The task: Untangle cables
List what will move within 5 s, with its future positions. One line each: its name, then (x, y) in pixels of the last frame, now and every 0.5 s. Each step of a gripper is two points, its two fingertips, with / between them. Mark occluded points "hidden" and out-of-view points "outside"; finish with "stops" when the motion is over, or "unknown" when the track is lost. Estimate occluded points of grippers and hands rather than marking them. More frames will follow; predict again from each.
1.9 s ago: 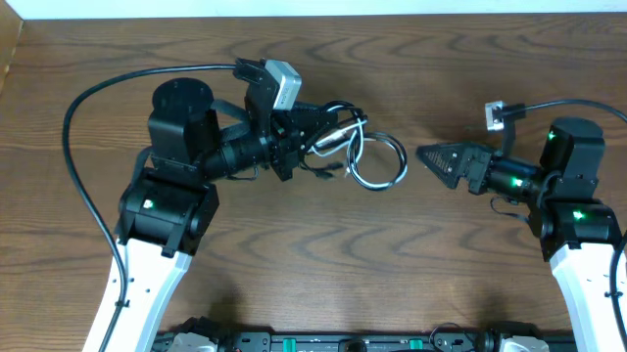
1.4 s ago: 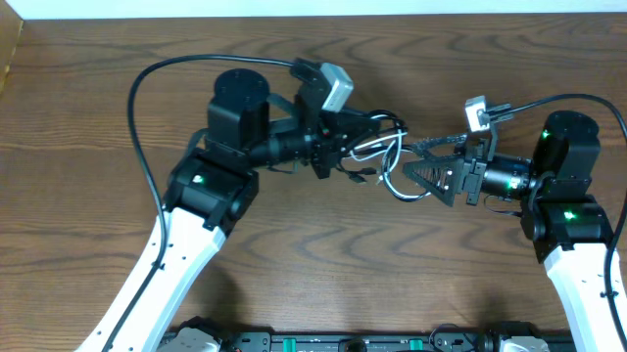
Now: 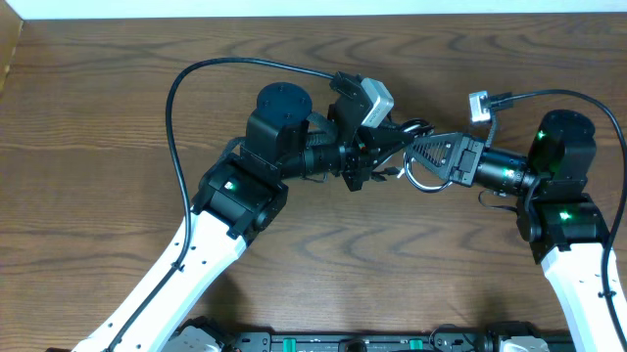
white cable: (416, 161) (417, 155) (418, 156) (423, 150) (407, 147) (391, 144) (378, 139) (371, 137) (376, 136) (381, 137) (339, 155)
long black cable: (414, 156) (414, 152) (415, 152) (422, 147) (401, 146) (380, 145) (367, 141) (359, 140) (354, 140) (350, 138) (303, 144)
short black cable: (416, 160) (416, 155) (417, 155) (423, 150) (406, 147) (388, 144) (377, 140) (371, 138) (369, 139) (364, 139) (312, 148)
robot's left gripper: (410, 134)/(411, 136) (412, 138)/(413, 139) (416, 145)/(417, 146) (432, 162)/(432, 164) (403, 141)/(405, 143) (318, 122)/(320, 123) (278, 122)/(280, 123) (253, 122)/(255, 122) (236, 123)/(238, 123) (221, 122)/(223, 122) (199, 120)/(201, 120)
robot's right gripper: (405, 144)/(412, 146) (410, 131)/(417, 139) (403, 134)/(410, 140) (400, 139)/(403, 141) (407, 153)/(407, 153) (425, 144)/(425, 144) (444, 138)/(444, 138) (456, 137)/(456, 137) (463, 137)/(463, 137) stops

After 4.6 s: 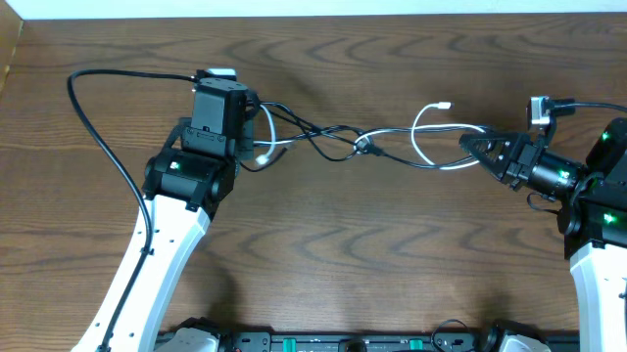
white cable: (382, 137) (328, 159) (299, 132) (359, 124) (385, 146) (400, 169) (415, 192) (419, 200) (405, 188) (398, 172) (402, 167)
long black cable: (350, 138) (292, 146) (299, 125) (354, 108) (385, 131) (402, 153) (420, 176) (423, 183) (407, 167) (399, 160) (402, 155)
short black cable: (362, 139) (299, 151) (299, 130) (358, 114) (388, 135) (405, 158) (423, 180) (427, 188) (411, 173) (404, 167) (408, 163)
robot's left gripper: (212, 121)/(214, 121) (208, 121)/(210, 121) (300, 107)/(301, 108) (340, 85)/(341, 87) (377, 108)/(378, 110) (418, 148)/(419, 150) (433, 172)/(434, 174) (427, 151)/(428, 152) (407, 121)/(408, 122) (398, 114)/(400, 115) (398, 113)/(400, 114)
robot's right gripper: (462, 139)/(462, 139) (466, 133)/(465, 141) (465, 131)/(464, 145) (430, 144)/(439, 157) (413, 142)/(434, 154) (423, 138)/(451, 153) (469, 147)/(505, 174) (452, 167)/(492, 189) (430, 175)/(467, 184) (415, 166)/(442, 160) (417, 163)/(441, 163)

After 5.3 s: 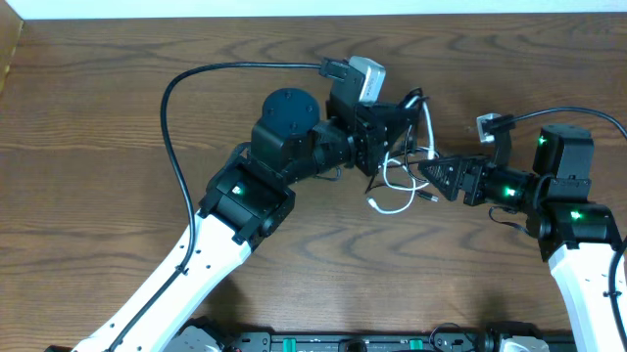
white cable: (406, 166) (407, 173) (406, 175) (404, 176) (404, 177) (402, 182) (407, 181) (419, 178) (437, 167) (438, 154) (432, 141)
long black cable: (405, 153) (407, 156) (408, 161) (409, 166) (413, 168) (402, 165) (403, 164) (413, 166) (429, 159) (426, 146) (417, 133)
short black cable: (411, 160) (413, 161) (413, 165) (413, 170) (417, 172) (408, 173) (410, 173) (420, 174) (432, 167) (431, 154) (427, 141)
robot's left gripper: (414, 112)/(415, 113) (420, 119)/(422, 120) (430, 124)/(431, 125) (432, 125)/(433, 126) (444, 125)/(445, 126) (430, 118)/(431, 120) (332, 104)/(364, 110) (330, 104)/(366, 119) (346, 111)/(376, 134) (388, 146)/(405, 187) (400, 138)/(412, 182)
robot's right gripper: (421, 165)/(439, 162) (422, 168)/(444, 159) (420, 172)/(433, 160) (419, 172)/(421, 170) (418, 172)/(418, 172) (415, 178)/(415, 178) (431, 175)/(431, 175) (452, 181)/(452, 181) (465, 170)/(465, 170) (487, 141)/(487, 141) (471, 129)/(471, 129)

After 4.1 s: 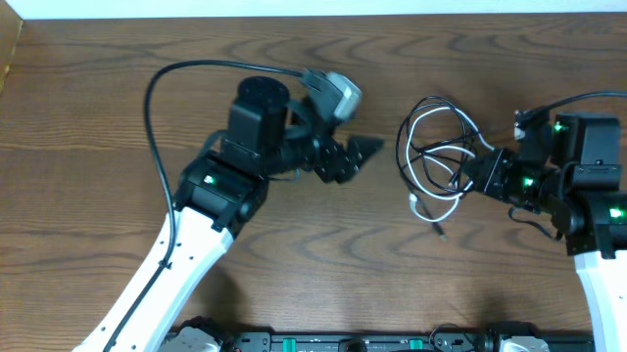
white cable: (442, 164) (437, 151) (431, 138) (426, 125) (416, 132) (410, 149) (403, 176) (422, 179) (435, 182) (421, 189) (384, 209)
long black cable: (433, 156) (424, 143) (415, 130) (407, 117) (389, 125) (389, 136) (413, 158) (432, 165) (446, 170) (438, 165) (417, 184)
short black cable: (435, 164) (430, 152) (426, 139) (421, 126) (406, 132) (403, 147) (406, 176) (423, 184) (431, 193) (409, 206) (391, 221)
robot's left gripper: (359, 120)/(385, 148) (392, 144)/(408, 187) (399, 137)/(412, 181) (409, 140)/(421, 184) (416, 158)/(416, 161) (408, 140)/(409, 142) (382, 113)/(384, 115) (410, 113)/(412, 114) (448, 158)/(450, 160) (424, 186)/(425, 189) (397, 163)/(399, 166)
robot's right gripper: (467, 162)/(467, 162) (485, 138)/(485, 138) (468, 125)/(468, 125) (450, 123)/(450, 123) (437, 126)/(437, 126) (436, 115)/(457, 133) (438, 121)/(477, 125) (416, 137)/(451, 115) (423, 121)/(463, 108) (471, 136)/(519, 158) (445, 139)/(491, 153)

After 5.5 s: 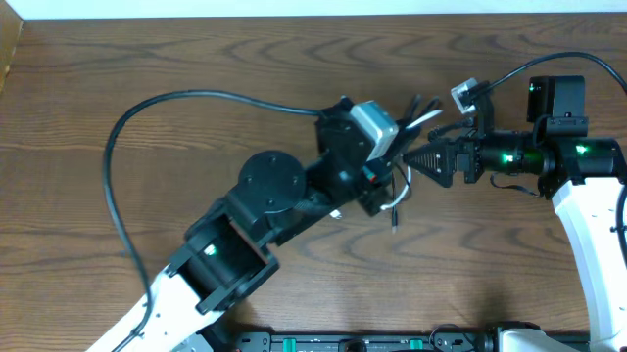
white cable: (394, 171) (421, 181) (443, 185) (450, 183) (441, 170) (433, 160) (440, 166) (442, 170) (419, 157) (396, 144) (386, 137)
long black cable: (418, 152) (441, 161) (460, 163) (463, 158) (453, 149) (454, 133) (451, 141) (450, 145) (430, 138) (410, 131) (403, 125)
short black cable: (399, 170) (431, 184) (447, 185) (448, 174) (437, 161) (441, 151) (445, 157) (443, 156) (422, 147) (401, 139) (392, 133)
robot's left gripper: (414, 126)/(416, 128) (461, 132)/(463, 134) (480, 153)/(481, 156) (478, 151)/(479, 154) (439, 121)/(440, 123) (444, 138)/(445, 141) (442, 171)/(443, 174) (442, 168)/(443, 171) (388, 116)/(389, 119) (345, 86)/(346, 88) (338, 93)/(339, 95)
robot's right gripper: (405, 156)/(428, 137) (390, 166)/(410, 136) (401, 150)/(436, 134) (433, 154)/(480, 158) (428, 158)/(471, 164) (424, 130)/(459, 154) (422, 119)/(453, 148) (434, 147)/(471, 178) (445, 170)/(489, 194) (441, 170)/(484, 194) (431, 153)/(470, 178)

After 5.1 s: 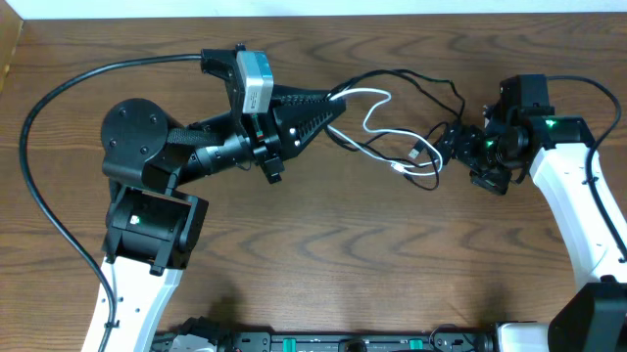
white cable: (385, 136) (360, 159) (337, 152) (315, 145) (326, 177) (331, 201) (324, 205) (324, 205) (323, 205) (319, 208) (312, 210)
long black cable: (402, 124) (382, 147) (350, 154) (317, 161) (319, 184) (313, 175) (298, 161) stops
short black cable: (391, 132) (366, 156) (337, 152) (308, 147) (304, 169) (321, 190) (319, 196) stops
robot's left gripper: (340, 98)/(341, 100) (322, 95)/(323, 97) (316, 81)/(317, 83) (313, 73)/(315, 74) (315, 89)/(337, 97) (270, 111)/(308, 108) (204, 137)/(243, 121) (192, 141)/(231, 124) stops
robot's right gripper: (431, 150)/(470, 176) (428, 175)/(467, 202) (423, 170)/(461, 195) (418, 152)/(455, 170) (419, 145)/(457, 161) (416, 147)/(454, 161) (376, 164)/(417, 160) (349, 201)/(384, 194) (334, 218)/(355, 209) (324, 220)/(343, 208) (335, 212)/(335, 212)

